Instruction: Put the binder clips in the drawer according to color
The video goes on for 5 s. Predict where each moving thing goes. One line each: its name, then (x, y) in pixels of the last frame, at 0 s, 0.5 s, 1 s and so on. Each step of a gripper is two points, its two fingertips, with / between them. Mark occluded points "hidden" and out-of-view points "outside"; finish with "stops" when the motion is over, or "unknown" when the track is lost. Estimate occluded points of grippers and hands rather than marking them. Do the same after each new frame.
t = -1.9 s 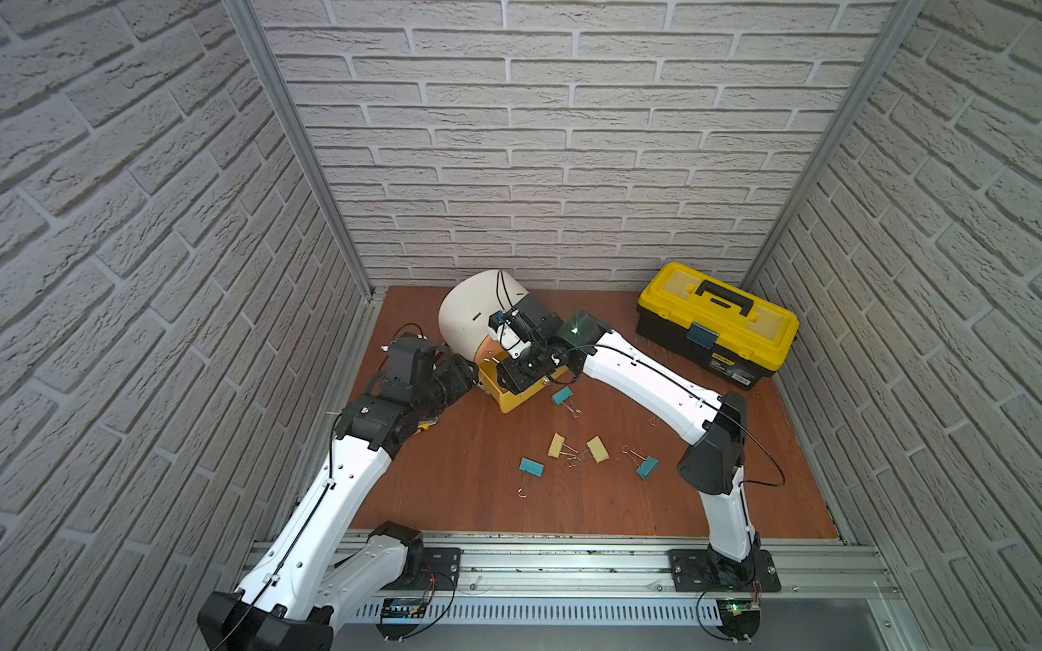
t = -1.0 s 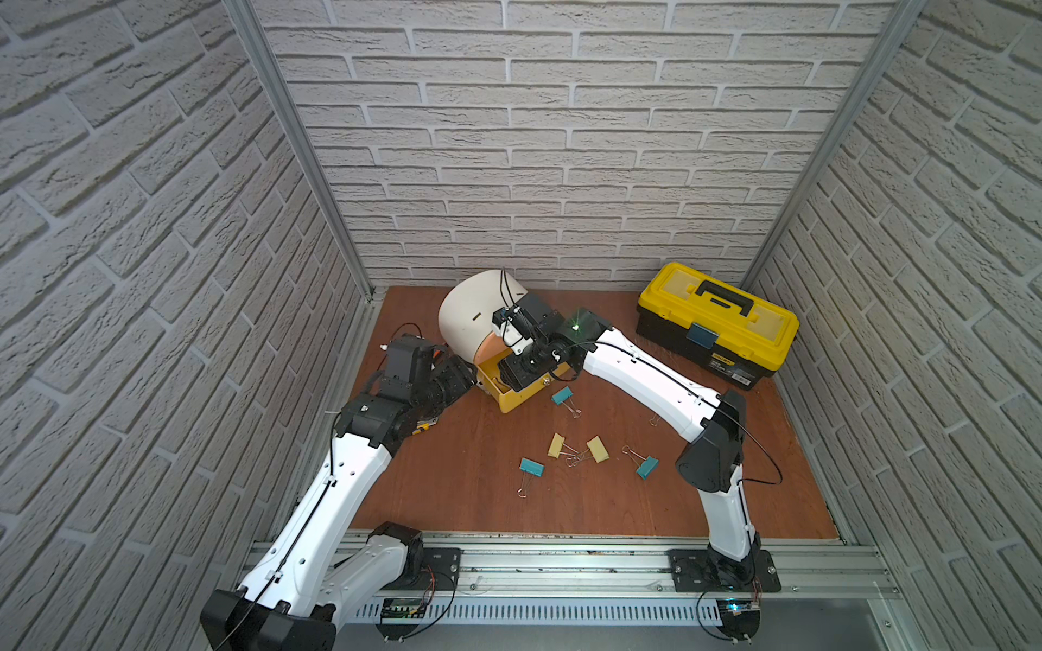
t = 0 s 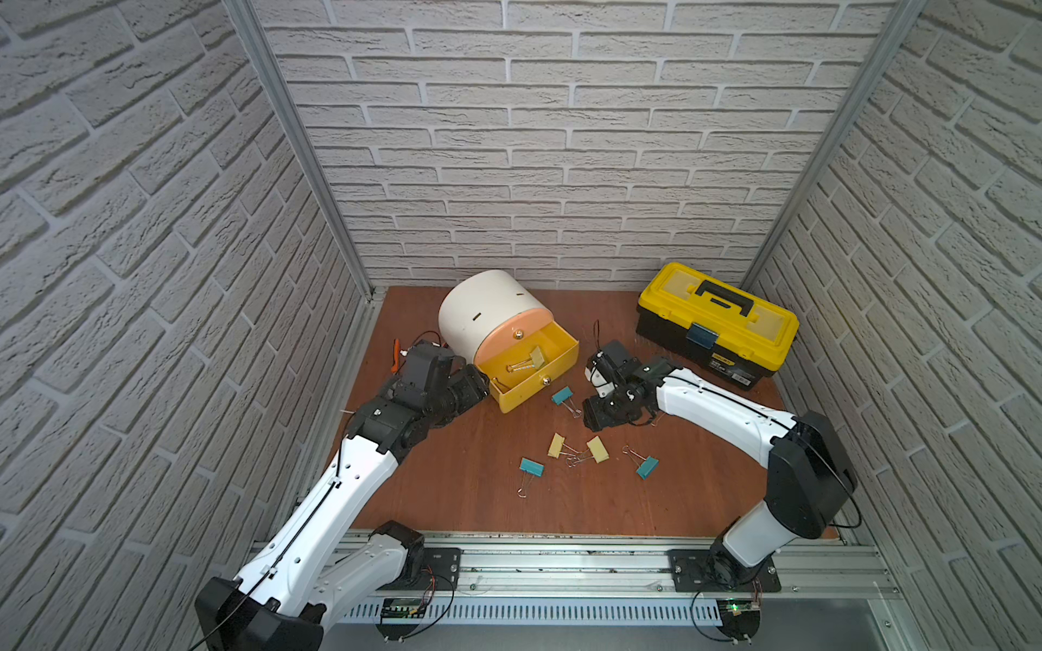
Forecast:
yellow binder clip: (593, 451) (591, 451) (578, 457) (572, 463) (572, 465) (567, 462) (562, 460) (560, 458) (561, 458) (563, 459) (568, 448)
robot's right gripper: (585, 424)/(608, 418) (586, 452)/(609, 447) (575, 470)/(596, 463) (573, 476)/(594, 465) (588, 477)/(609, 459) (586, 478)/(604, 457) (573, 476)/(589, 453) (561, 473)/(577, 450) (561, 475)/(572, 457) (566, 481)/(579, 462) (574, 466)/(588, 447)

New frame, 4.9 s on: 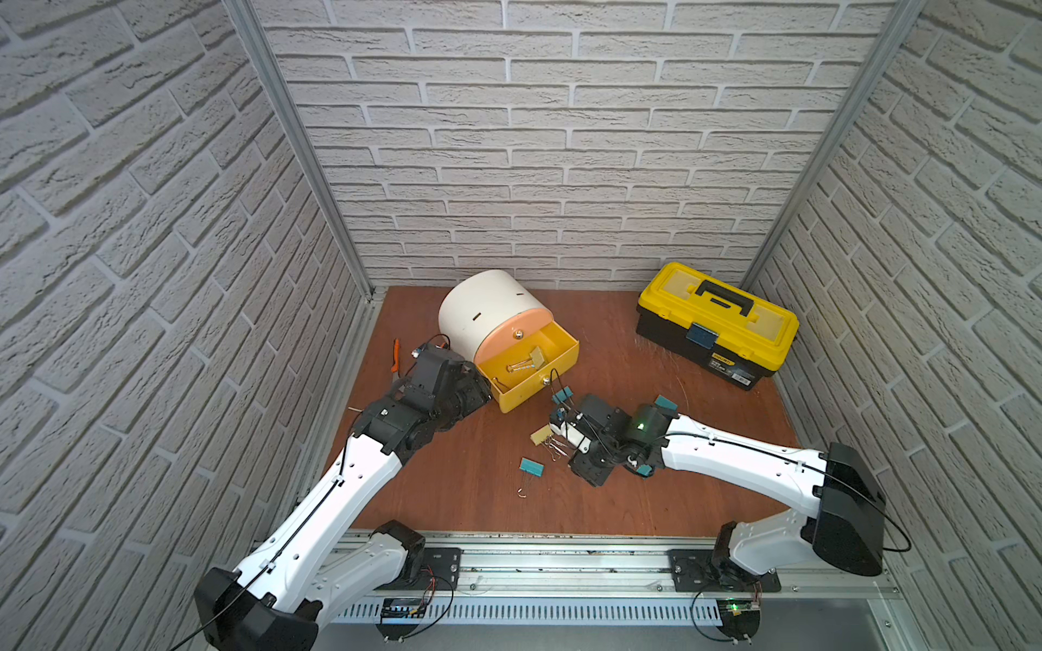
yellow binder clip: (570, 454) (556, 420) (530, 377) (520, 359) (518, 369) stops
robot's left gripper: (463, 401)/(489, 383) (467, 390)/(494, 373) (470, 373)/(495, 355) (456, 361)/(479, 341) (455, 368)/(477, 348) (455, 370)/(477, 350) (454, 383)/(477, 363) (451, 398)/(474, 378) (448, 408)/(471, 388) (445, 414)/(470, 393) (444, 417)/(469, 396)
robot's right gripper: (575, 471)/(588, 452) (565, 443)/(580, 423) (533, 395)/(549, 377) (518, 372)/(534, 356) (513, 370)/(531, 351) (513, 368)/(533, 348) (541, 394)/(563, 377) (553, 427)/(576, 414) (538, 438)/(561, 425) (532, 443)/(555, 431) (531, 442)/(553, 430)

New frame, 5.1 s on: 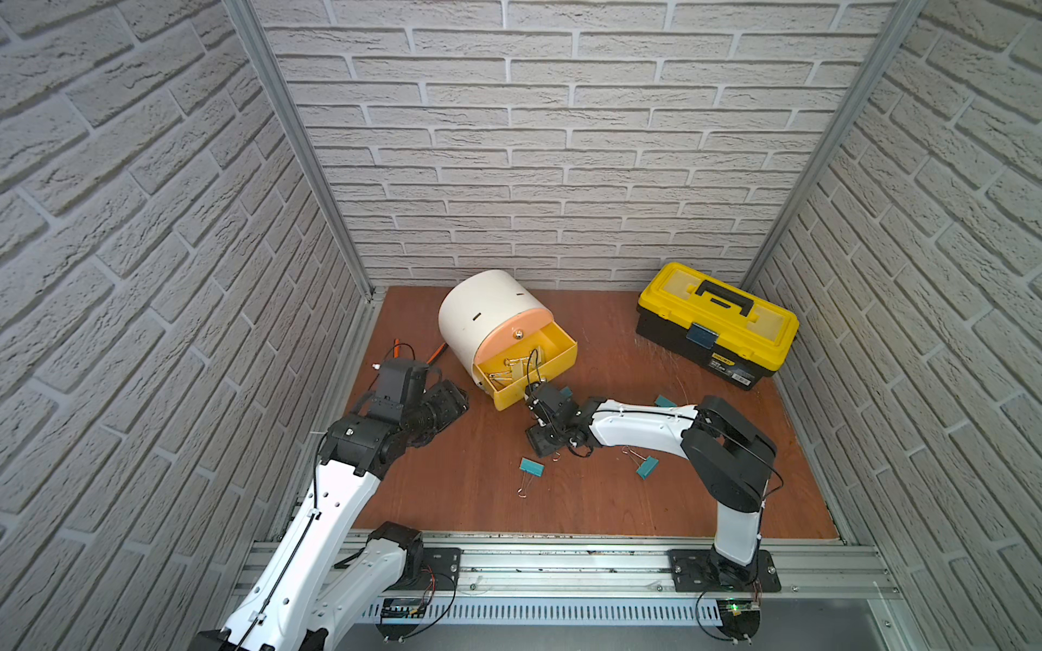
yellow binder clip: (544, 438) (541, 443) (541, 443) (537, 443) (536, 443) (555, 436) hidden hidden hidden (539, 332) (537, 350)
robot's left gripper: (443, 417)/(468, 396) (442, 415)/(467, 395) (442, 414)/(467, 393) (441, 413)/(466, 392) (441, 414)/(466, 393) (443, 409)/(469, 388) (460, 389)/(486, 371) (482, 382)/(508, 367) (489, 380)/(516, 365) (479, 382)/(506, 367) (474, 385)/(501, 369)
robot's right gripper: (531, 442)/(552, 430) (534, 439)/(548, 431) (531, 439)/(553, 427) (526, 439)/(547, 430) (526, 436)/(544, 429) (544, 426)/(564, 419) (576, 378)/(597, 374) (577, 335)/(597, 333) (542, 321)/(560, 323) (537, 315)/(554, 319) (534, 317)/(555, 323)

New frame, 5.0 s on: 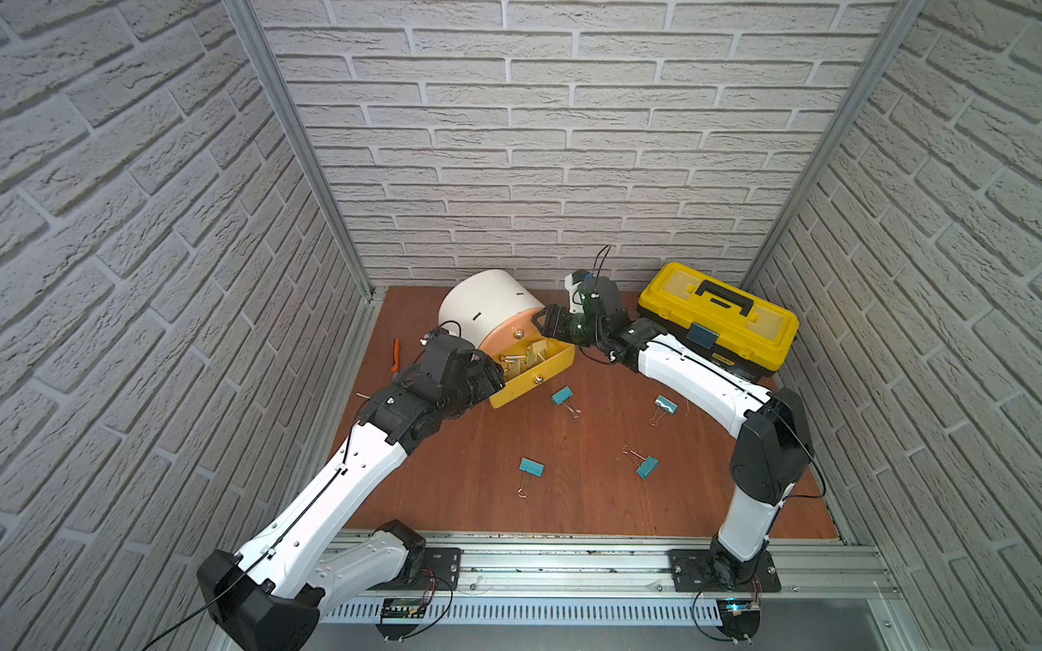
yellow drawer: (526, 363) (527, 363) (529, 363) (531, 361) (531, 360) (526, 353) (519, 350) stops
robot's left gripper: (474, 385)/(501, 369) (475, 393)/(500, 377) (485, 404)/(497, 396) (501, 401)/(501, 400) (501, 398)/(501, 398) (497, 389)/(498, 388) (493, 377)/(493, 376) (490, 372)/(491, 372) (488, 368)/(488, 368) (489, 367)/(489, 367) (467, 393)/(474, 388)
robot's right gripper: (534, 317)/(555, 323) (538, 321)/(557, 325) (562, 347)/(573, 348) (577, 364)/(577, 364) (571, 362)/(572, 362) (561, 349)/(561, 349) (551, 338)/(551, 338) (548, 333)/(548, 333) (545, 332)/(546, 332) (551, 357)/(555, 359) (532, 363)/(541, 369)

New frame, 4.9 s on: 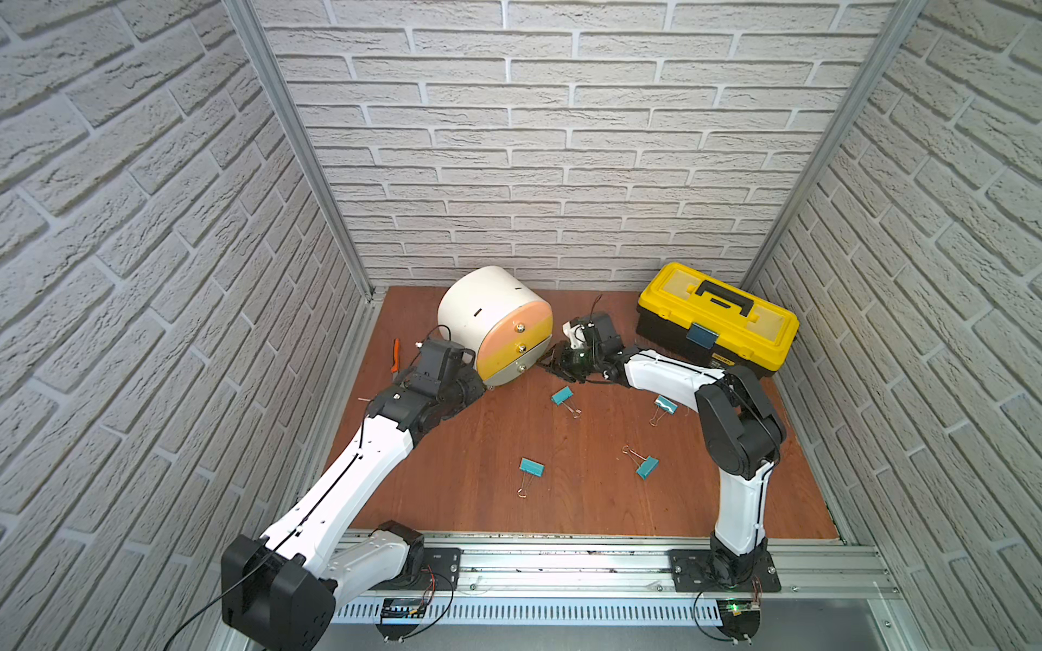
robot's left gripper: (473, 386)/(479, 382) (448, 416)/(455, 410) (440, 428)/(449, 421) stops
robot's right gripper: (537, 363)/(545, 369) (522, 369)/(532, 376) (520, 371)/(530, 379) (518, 370)/(526, 376) (517, 366)/(523, 372) (519, 363)/(523, 367) (526, 374)/(529, 377) (531, 371)/(536, 377) (525, 358)/(530, 366) stops

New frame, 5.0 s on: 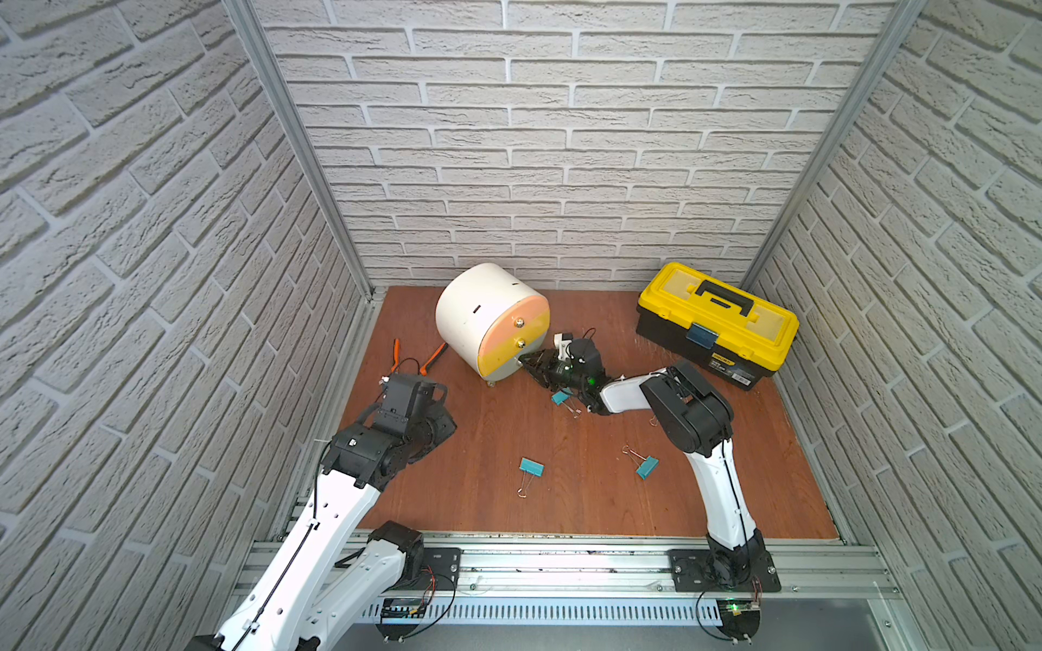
robot's left gripper: (439, 427)/(449, 419) (437, 429)/(447, 422) (436, 431)/(447, 422) (436, 431)/(446, 423) (436, 431)/(446, 423) (436, 429)/(447, 421) (439, 426)/(449, 418) (447, 433)/(459, 424) (456, 440)/(469, 429) (454, 443)/(468, 431) (451, 447)/(466, 435)
robot's right gripper: (519, 359)/(523, 366) (516, 357)/(519, 364) (514, 356)/(516, 363) (515, 355)/(516, 361) (522, 363)/(523, 368) (534, 375)/(535, 380) (540, 375)/(545, 387) (550, 382)/(563, 389) (564, 397)/(584, 393) (561, 401)/(582, 393) (552, 400)/(573, 391)

